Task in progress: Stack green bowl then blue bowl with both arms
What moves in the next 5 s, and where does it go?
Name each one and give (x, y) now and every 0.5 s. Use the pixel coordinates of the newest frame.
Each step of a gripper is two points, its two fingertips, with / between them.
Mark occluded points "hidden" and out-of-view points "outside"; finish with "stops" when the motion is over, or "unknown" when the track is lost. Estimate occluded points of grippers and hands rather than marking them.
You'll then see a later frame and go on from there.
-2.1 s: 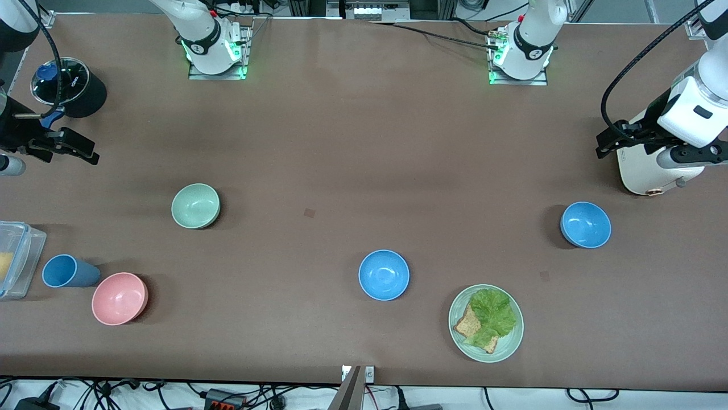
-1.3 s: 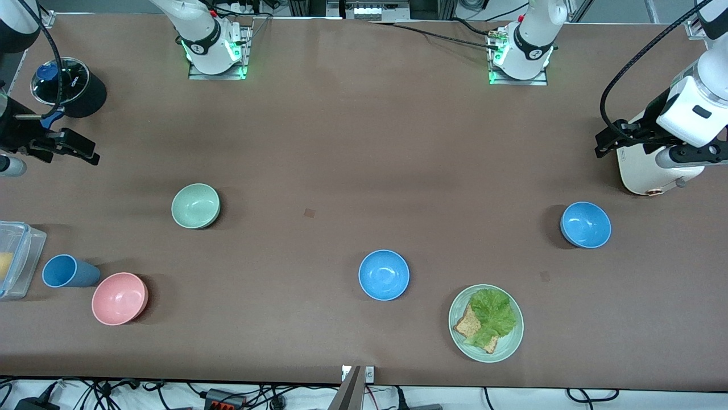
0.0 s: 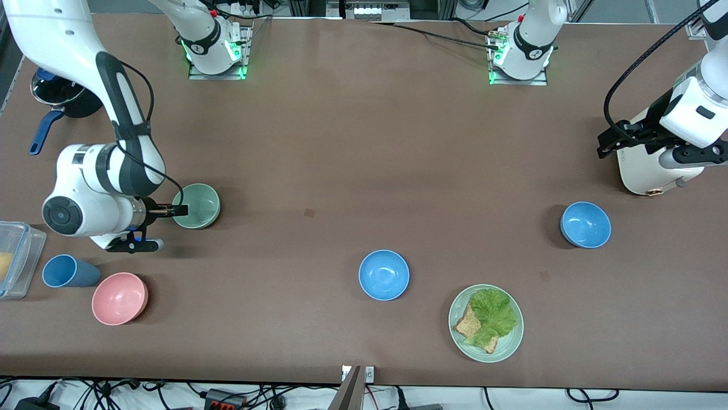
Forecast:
green bowl: (196, 206) (196, 206) (204, 205) (228, 200) (303, 184) (356, 184) (362, 184) stops
robot's left gripper: (601, 154)/(645, 151) (601, 154)/(645, 151) (601, 155)/(645, 151) (601, 154)/(645, 151) (601, 156)/(644, 152) (595, 182)/(633, 176) (600, 216)/(635, 212) (600, 219)/(634, 222) (604, 214)/(636, 218) (595, 219)/(625, 223) (594, 223)/(618, 226)
robot's right gripper: (152, 209)/(183, 209) (160, 207)/(184, 208) (176, 205)/(177, 205) (203, 205)/(205, 205) (282, 188)/(283, 188) (337, 186)/(339, 186) (338, 186)/(345, 185) (290, 194)/(321, 195) (173, 208)/(209, 218) (114, 210)/(153, 219) (46, 200)/(91, 202)

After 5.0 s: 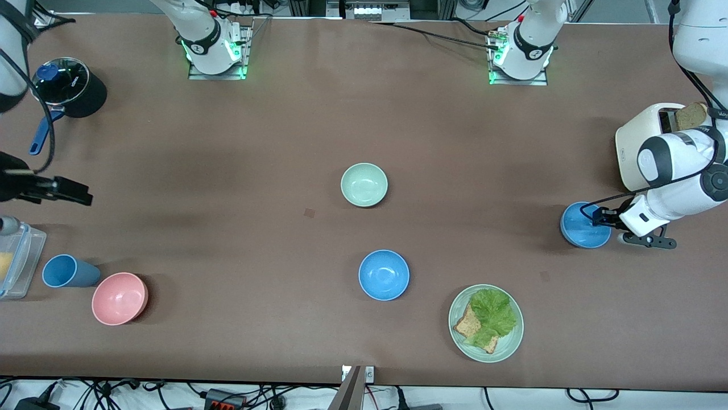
blue bowl: (585, 224) (584, 224) (577, 218) (548, 205) (485, 190) (417, 182) (381, 180) (372, 182) (368, 182) stops
robot's left gripper: (595, 223)/(617, 226) (597, 224)/(607, 225) (597, 222)/(599, 223) (573, 214)/(575, 214) (503, 191)/(505, 191) (423, 177)/(425, 177) (392, 174)/(393, 174) (388, 173)/(389, 172) (385, 174)/(386, 173) (380, 178)/(388, 174) (402, 189)/(411, 184)
robot's right gripper: (44, 199)/(89, 201) (36, 188)/(81, 191) (43, 171)/(88, 173) (47, 166)/(91, 168) stops

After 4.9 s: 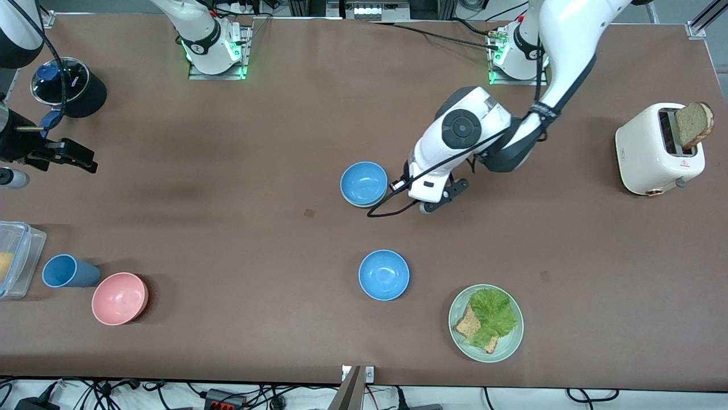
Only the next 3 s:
robot's left gripper: (399, 189)/(408, 183) (449, 204)/(466, 198) (489, 207)/(522, 204) (557, 201)/(594, 199) (593, 172)/(634, 167) (593, 161)/(635, 158) unknown

